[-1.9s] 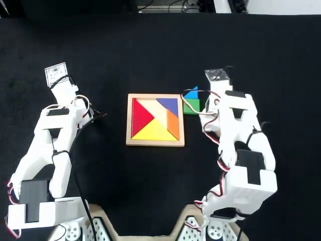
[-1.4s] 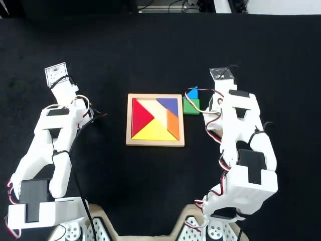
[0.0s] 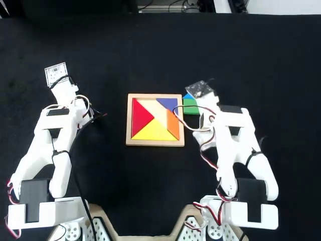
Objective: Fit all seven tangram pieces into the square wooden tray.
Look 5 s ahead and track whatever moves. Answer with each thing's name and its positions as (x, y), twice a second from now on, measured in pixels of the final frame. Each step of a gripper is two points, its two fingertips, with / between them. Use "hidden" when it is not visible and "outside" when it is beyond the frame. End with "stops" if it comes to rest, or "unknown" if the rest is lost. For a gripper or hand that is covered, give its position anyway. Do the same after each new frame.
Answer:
right gripper: (214, 137)/(221, 133) (212, 138)/(220, 134) (213, 135)/(221, 132) (200, 126)/(208, 123) (174, 115)/(182, 112) (161, 115)/(169, 114) (158, 117)/(167, 116) (158, 115)/(167, 114) (158, 113)/(168, 111) (158, 111)/(169, 109) (166, 100)/(177, 96)

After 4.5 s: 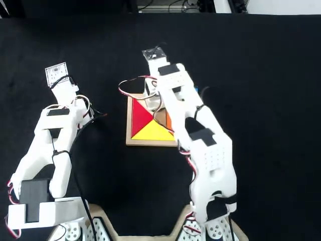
right gripper: (158, 111)/(169, 109) (166, 100)/(177, 96) (174, 100)/(184, 97) (182, 102)/(192, 100) (190, 105)/(200, 103) (189, 107)/(199, 105) (183, 107)/(195, 105) (178, 106)/(192, 103) (178, 106)/(193, 103) (179, 107)/(194, 105) (178, 109)/(192, 106)

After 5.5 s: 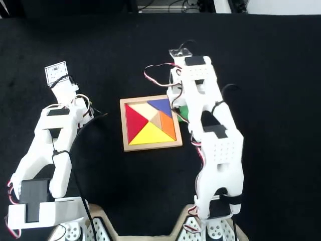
green square piece: (184, 113) (188, 112) (193, 112) (182, 109) (162, 108) (151, 110) (151, 110) (151, 109) (149, 109) (147, 109) (147, 110)
right gripper: (177, 110)/(191, 107) (180, 109)/(194, 107) (186, 108)/(200, 107) (174, 106)/(188, 104) (153, 106)/(167, 102) (143, 111)/(156, 104) (143, 114)/(156, 104) (143, 114)/(156, 103) (141, 111)/(154, 101) (139, 109)/(152, 98) (139, 107)/(152, 97)

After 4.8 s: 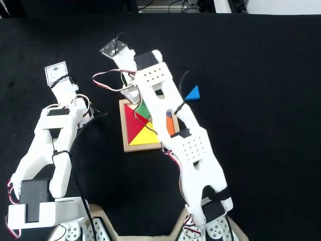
blue small triangle: (194, 94) (194, 94) (194, 95) (193, 95) (193, 95) (193, 96) (191, 102) (190, 107) (188, 109) (187, 110) (191, 112)
right gripper: (138, 107)/(151, 97) (140, 106)/(154, 97) (167, 94)/(181, 88) (191, 89)/(205, 88) (190, 91)/(204, 91) (190, 94)/(203, 94) (191, 96)/(204, 96) (192, 98)/(204, 98) (205, 98)/(217, 95) (190, 95)/(200, 89) (188, 108)/(198, 102)

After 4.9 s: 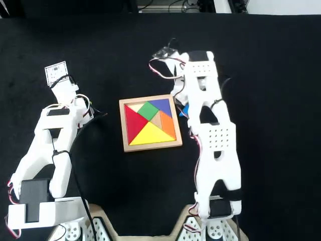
blue small triangle: (187, 110) (206, 120) (206, 120) (206, 120) (205, 120) (205, 119) (198, 114) (167, 93) hidden hidden (135, 106)
right gripper: (182, 107)/(193, 101) (210, 113)/(219, 107) (223, 120)/(231, 113) (215, 129)/(223, 119) (207, 128)/(213, 116) (207, 125)/(212, 116) (200, 120)/(205, 111) (169, 101)/(172, 92) (153, 106)/(154, 97) (136, 110)/(137, 101) (135, 104)/(136, 94)

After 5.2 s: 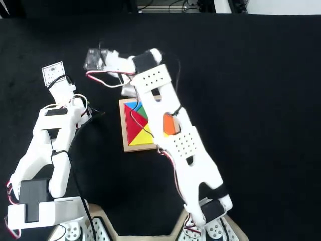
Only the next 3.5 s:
left gripper: (75, 124)/(80, 122) (75, 120)/(80, 119) (73, 116)/(77, 115) (62, 114)/(67, 113) (64, 129)/(69, 128) (68, 140)/(73, 139) (71, 152)/(76, 150) (73, 159)/(78, 157)
right gripper: (134, 101)/(135, 90) (162, 102)/(171, 92) (189, 103)/(203, 96) (210, 109)/(221, 107) (213, 120)/(222, 120) (211, 134)/(219, 133) (210, 147)/(216, 147) (209, 155)/(214, 155)

